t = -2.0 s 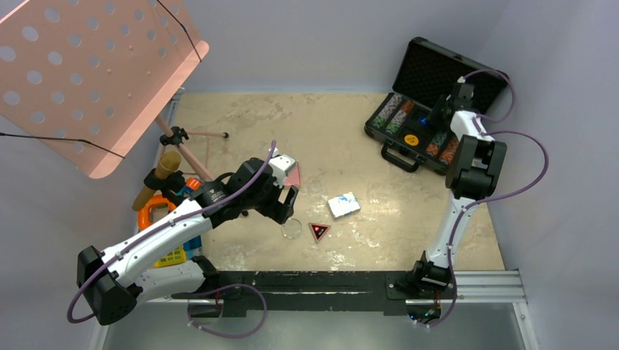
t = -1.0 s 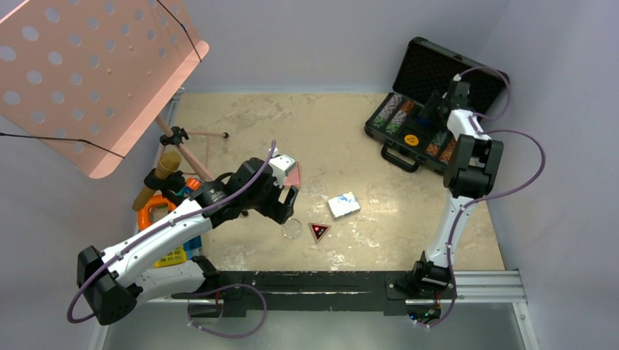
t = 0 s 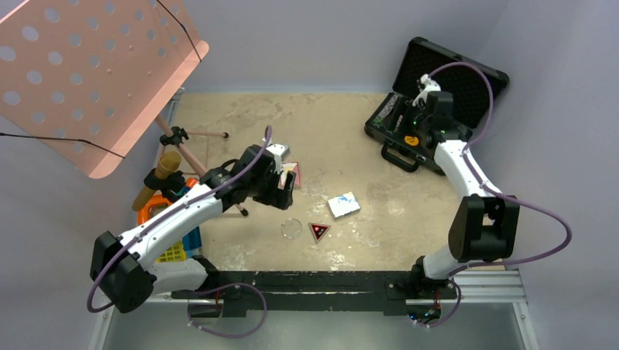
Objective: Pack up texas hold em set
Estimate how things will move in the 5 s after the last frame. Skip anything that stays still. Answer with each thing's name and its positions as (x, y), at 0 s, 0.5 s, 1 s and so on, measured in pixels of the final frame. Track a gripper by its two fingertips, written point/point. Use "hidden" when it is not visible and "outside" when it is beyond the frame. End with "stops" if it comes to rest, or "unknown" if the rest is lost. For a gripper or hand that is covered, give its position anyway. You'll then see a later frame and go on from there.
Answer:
red card deck box: (290, 175) (290, 175) (290, 175) (290, 175) (288, 175) hidden (316, 212) (317, 211) (317, 210) (336, 179) (399, 136)
robot's left gripper: (268, 193)/(292, 202) (273, 173)/(299, 173) (276, 177)/(301, 178) (279, 180)/(301, 182) (280, 179)/(297, 182) (281, 162)/(298, 175) (300, 203)/(307, 223) (303, 205)/(309, 226) (302, 204)/(308, 225) (294, 192)/(306, 217) (274, 168)/(295, 186)
robot's right gripper: (385, 121)/(402, 124) (387, 141)/(405, 143) (387, 143)/(406, 145) (387, 143)/(406, 145) (387, 144)/(406, 145) (372, 153)/(387, 153) (333, 185)/(340, 183) (320, 201)/(325, 200) (317, 204)/(320, 204) (333, 182)/(335, 183) (406, 136)/(409, 138)

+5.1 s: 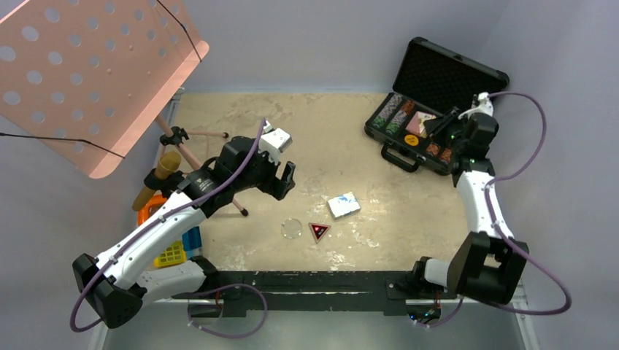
red card deck box: (421, 124) (430, 113) stops
robot's right gripper: (426, 122)/(430, 125) (440, 108)/(443, 111) (437, 109)/(439, 113) (436, 110)/(439, 114) (433, 109)/(436, 112) (434, 112)/(444, 122) (439, 112)/(450, 119) (437, 118)/(444, 123) (433, 115)/(440, 118) (429, 115)/(441, 121) (433, 99)/(440, 102)

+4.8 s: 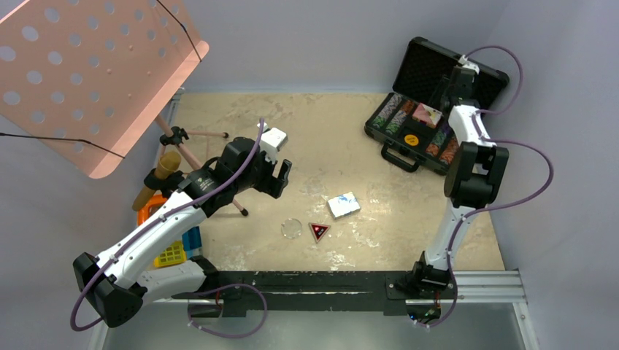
robot's left gripper: (264, 167)/(287, 181) (264, 167)/(287, 181) (264, 167)/(287, 181) (264, 167)/(287, 181) (264, 167)/(287, 181) (264, 167)/(287, 181) (264, 167)/(287, 181) (271, 168)/(292, 183) (318, 194)/(330, 217) (331, 193)/(342, 215) (332, 198)/(343, 220)
robot's right gripper: (435, 101)/(445, 105) (428, 104)/(434, 106) (427, 103)/(433, 105) (425, 107)/(431, 109) (420, 106)/(434, 111) (423, 106)/(437, 111) (417, 115)/(432, 120) (417, 108)/(437, 115) (399, 135)/(419, 140) stops

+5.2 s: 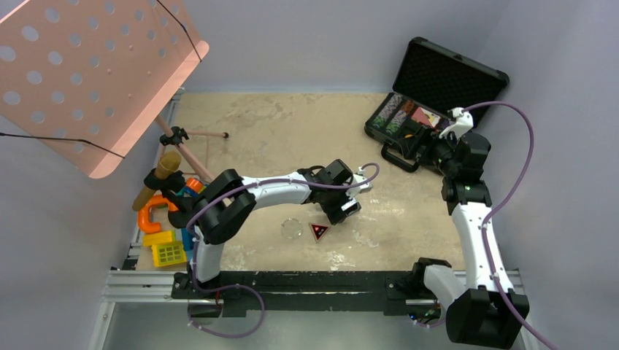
blue and white card deck box: (345, 206) (345, 206) (331, 204) (317, 201) (317, 201) (318, 201) (359, 171) (400, 141) (418, 133) stops
robot's left gripper: (332, 201)/(342, 221) (333, 202)/(341, 218) (316, 172)/(327, 192) (299, 196)/(308, 217) (301, 197)/(309, 218) (300, 196)/(308, 217) (290, 182)/(306, 208) (270, 167)/(295, 182) stops
robot's right gripper: (400, 140)/(421, 142) (400, 142)/(420, 145) (385, 147)/(399, 148) (337, 178)/(345, 176) (318, 194)/(323, 193) (318, 195)/(320, 195) (358, 160)/(361, 161) (424, 140)/(427, 143) (429, 129)/(431, 133) (427, 132)/(428, 135) (423, 130)/(425, 133)

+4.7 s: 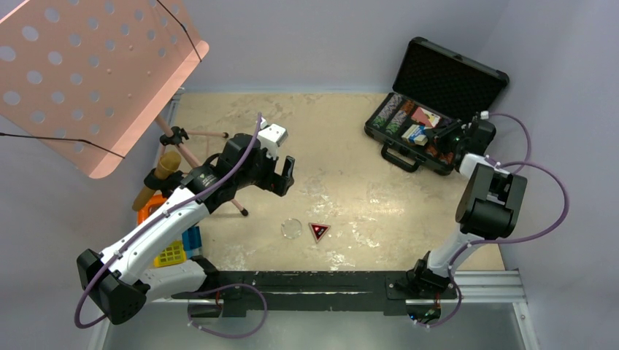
robot's right gripper: (424, 132)/(426, 135) (423, 129)/(427, 135) (437, 124)/(449, 134) (427, 135)/(436, 141) (425, 134)/(431, 138) (422, 129)/(429, 133) (425, 128)/(440, 134) (416, 117)/(428, 120) (410, 121)/(421, 124) (410, 125)/(421, 129) (414, 122)/(430, 127)

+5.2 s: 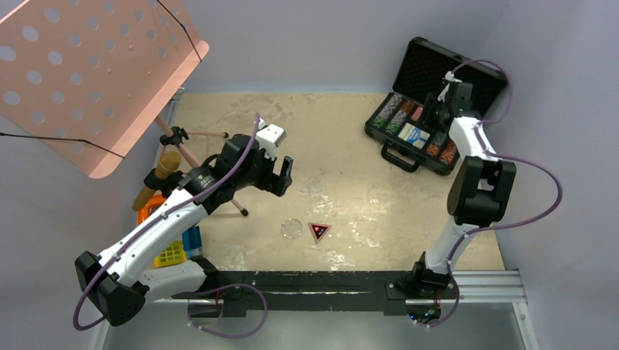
red and black triangular marker: (318, 231) (318, 231) (318, 231) (318, 231) (318, 231) (318, 231) (318, 231) (318, 231) (318, 231) (322, 221) (331, 193)
robot's left gripper: (265, 167)/(291, 180) (265, 167)/(291, 180) (265, 167)/(291, 180) (267, 167)/(292, 181) (257, 166)/(284, 180) (255, 166)/(283, 179) (255, 166)/(282, 180) (255, 166)/(282, 180) (255, 166)/(282, 180) (254, 166)/(282, 179) (251, 164)/(279, 177)
robot's right gripper: (418, 122)/(431, 126) (415, 132)/(424, 135) (413, 129)/(424, 132) (393, 123)/(416, 126) (329, 190)/(351, 177) (308, 225)/(331, 214) (307, 232)/(330, 223) (311, 234)/(332, 226) (314, 233)/(331, 226) (316, 228)/(332, 221) (344, 171)/(361, 169)

